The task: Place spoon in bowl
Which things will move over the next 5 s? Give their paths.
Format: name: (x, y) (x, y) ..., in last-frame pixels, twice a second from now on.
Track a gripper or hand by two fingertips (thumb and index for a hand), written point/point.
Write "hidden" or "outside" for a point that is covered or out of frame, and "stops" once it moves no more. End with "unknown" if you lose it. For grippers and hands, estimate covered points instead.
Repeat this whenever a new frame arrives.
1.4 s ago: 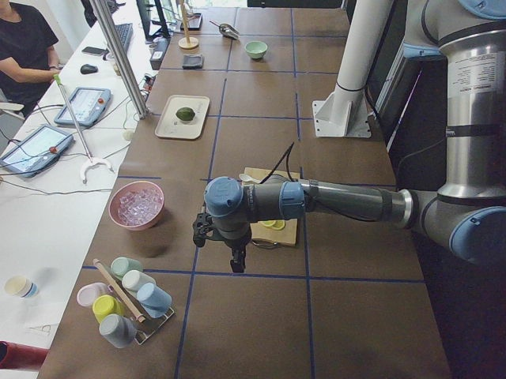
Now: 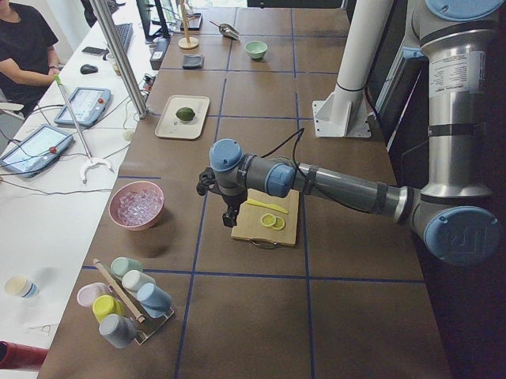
green bowl: (256, 50) (256, 50) (256, 50) (256, 50) (256, 50) (256, 53) (255, 69) (253, 86) (252, 100) (252, 104) (252, 108)
robot's left gripper: (234, 225)/(244, 202) (243, 204)/(252, 185) (243, 199)/(252, 180) (243, 198)/(252, 179) (243, 198)/(252, 179) (243, 197)/(252, 178) (246, 189)/(254, 170) (249, 179)/(258, 162) (252, 176)/(261, 160) (253, 177)/(262, 161) (253, 183)/(262, 167)
robot's right gripper: (263, 9)/(263, 3) (263, 11)/(263, 5) (259, 20)/(260, 14) (254, 36)/(255, 30) (257, 46)/(257, 40) (256, 48)/(256, 45) (250, 54)/(250, 54) (251, 79)/(252, 79) (256, 97)/(257, 97) (257, 103)/(257, 103) (254, 101)/(257, 98)

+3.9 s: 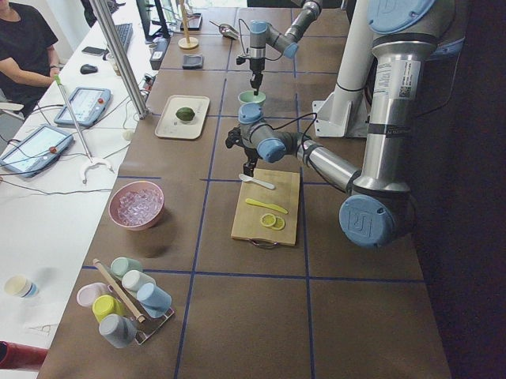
white spoon: (255, 181) (255, 181) (255, 181) (255, 181) (255, 181) (255, 181) (255, 178) (255, 174) (255, 165) (257, 133) (258, 114)
robot's left gripper: (252, 176)/(261, 160) (253, 177)/(262, 161) (254, 182)/(262, 166) (254, 188)/(261, 173) (254, 187)/(261, 175) (253, 187)/(258, 178) (254, 187)/(259, 179) (257, 184)/(258, 181) (255, 169)/(256, 167) (256, 131)/(258, 128) (259, 112)/(260, 110)
robot's right gripper: (256, 96)/(256, 96) (256, 102)/(257, 102) (255, 102)/(258, 100) (246, 71)/(253, 68) (243, 58)/(251, 56) (243, 58)/(252, 56) (244, 58)/(252, 56) (244, 58)/(252, 56) (244, 57)/(252, 55) (242, 50)/(250, 48) (241, 49)/(249, 47)

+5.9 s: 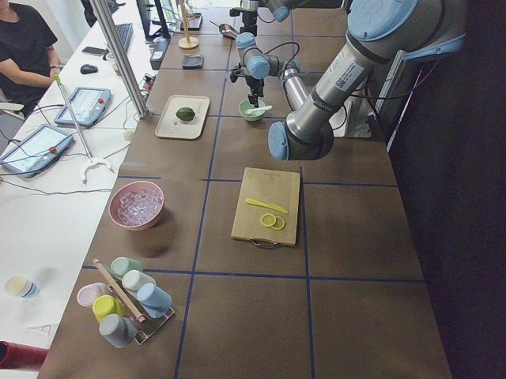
hand on the left: (57, 78)/(57, 81) (57, 78)/(57, 81) (57, 78)/(57, 81) (57, 78)/(57, 81) (59, 72)/(60, 75) (60, 69)/(62, 72) (59, 72)/(60, 75) (58, 75)/(59, 78) stops
robot's left gripper: (257, 108)/(261, 99) (240, 123)/(246, 108) (220, 173)/(231, 156) (196, 240)/(210, 217) (206, 266)/(215, 237) (211, 281)/(216, 251) (221, 276)/(226, 247) (221, 271)/(227, 243) (224, 280)/(232, 252) (233, 287)/(238, 258) (239, 287)/(242, 258)
robot's right gripper: (243, 50)/(251, 47) (246, 39)/(251, 35) (247, 22)/(249, 17) (249, 9)/(249, 3) (252, 10)/(251, 4) stops

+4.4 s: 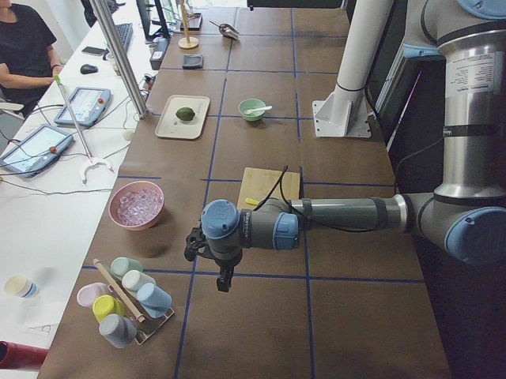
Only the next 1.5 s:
robot's left gripper: (229, 286)/(236, 257) (239, 287)/(242, 258) stops

